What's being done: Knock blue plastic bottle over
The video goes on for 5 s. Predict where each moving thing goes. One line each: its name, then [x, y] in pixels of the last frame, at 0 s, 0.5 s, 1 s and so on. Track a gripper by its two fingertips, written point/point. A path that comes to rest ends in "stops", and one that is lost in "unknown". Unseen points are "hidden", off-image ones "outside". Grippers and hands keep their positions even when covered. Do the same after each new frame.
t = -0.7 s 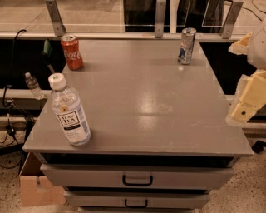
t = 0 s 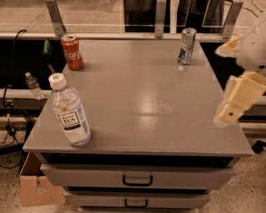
clear plastic tea bottle with blue-white label: [70, 111] [70, 111] [70, 111] [70, 111] [70, 111] [70, 111] [70, 111] [83, 96] [106, 76] [135, 63] [160, 74]
robot gripper with yellow fingers: [219, 122]/[217, 52] [177, 122]/[174, 56] [135, 123]/[132, 60] [101, 124]/[98, 66] [86, 128]/[83, 72] [72, 130]/[71, 79] [61, 123]/[66, 92] [73, 103]/[80, 78] [97, 83]/[104, 58] [128, 71]/[132, 45] [154, 84]/[150, 58]

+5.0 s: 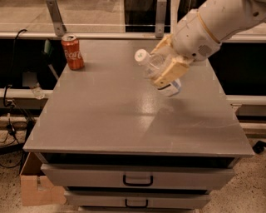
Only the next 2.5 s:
clear plastic tea bottle with blue-white label: [160, 74] [159, 91] [151, 104] [140, 113] [132, 125] [131, 128]
robot gripper with yellow fingers: [154, 84]/[150, 58] [153, 102]/[145, 78] [146, 117]/[136, 93] [134, 128]/[123, 103] [135, 141]/[111, 96] [132, 141]/[109, 86]

